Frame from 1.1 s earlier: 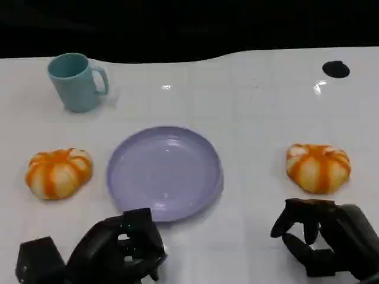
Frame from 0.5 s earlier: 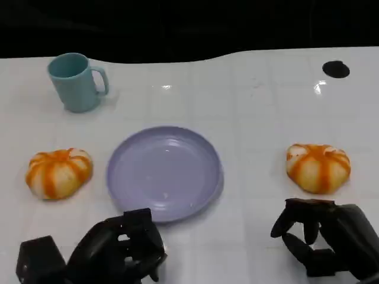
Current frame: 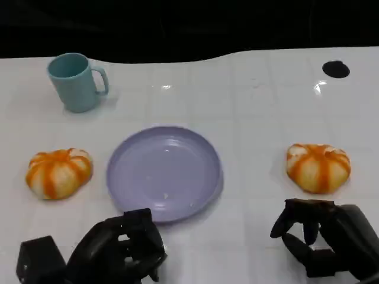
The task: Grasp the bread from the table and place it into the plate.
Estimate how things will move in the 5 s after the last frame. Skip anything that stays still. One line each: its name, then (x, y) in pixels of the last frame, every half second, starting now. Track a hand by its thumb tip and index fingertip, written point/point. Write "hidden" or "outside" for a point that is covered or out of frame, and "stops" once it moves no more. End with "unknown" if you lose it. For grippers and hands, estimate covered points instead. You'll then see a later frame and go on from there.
orange-striped bread bun: (318, 168) (318, 168) (318, 168) (318, 168) (318, 168) (318, 168) (318, 167) (301, 158) (260, 146) (224, 150) (189, 154)
right robot hand: (282, 235)/(272, 236) (284, 222)/(269, 206) (296, 198)/(282, 154) (302, 197)/(287, 149) (308, 197)/(292, 143) (312, 196)/(297, 143) (311, 193)/(300, 153) (292, 183)/(285, 148) (254, 173)/(246, 135) (224, 177)/(212, 134) (195, 180)/(179, 133)

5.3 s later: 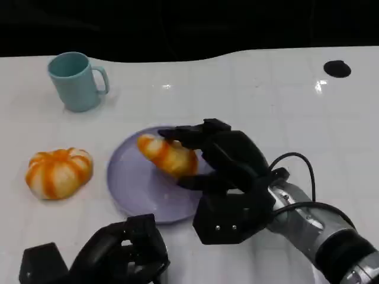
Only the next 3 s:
orange-striped bread bun: (168, 156) (163, 169) (158, 182) (156, 189) stops
right robot hand: (178, 182)/(159, 132) (200, 187)/(182, 136) (222, 192)/(206, 140) (249, 198)/(233, 159) (274, 212)/(259, 199) (290, 222)/(276, 224) (292, 225)/(279, 228)

